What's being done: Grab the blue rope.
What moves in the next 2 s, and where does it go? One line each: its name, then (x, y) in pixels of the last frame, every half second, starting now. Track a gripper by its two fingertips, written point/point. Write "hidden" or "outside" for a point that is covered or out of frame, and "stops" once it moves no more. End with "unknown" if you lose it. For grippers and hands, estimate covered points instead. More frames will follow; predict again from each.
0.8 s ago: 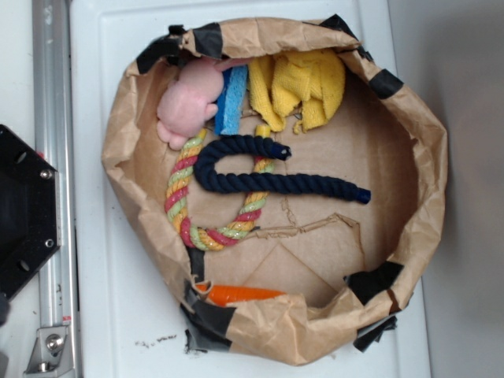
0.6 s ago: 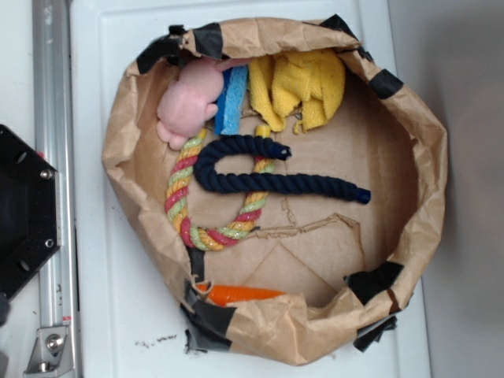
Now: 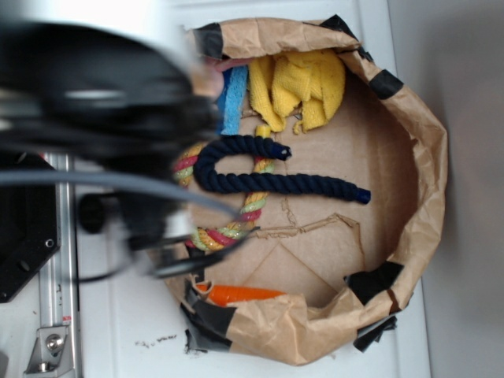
dark blue rope: (265, 172) (265, 172) (265, 171) (273, 163) (293, 140)
orange toy carrot: (265, 302) (265, 302) (265, 288) (266, 266) (267, 276)
black robot gripper: (183, 120)/(178, 187) (247, 135)/(244, 197) (286, 153)/(285, 198) (293, 159)/(293, 181) (313, 132)/(313, 156)

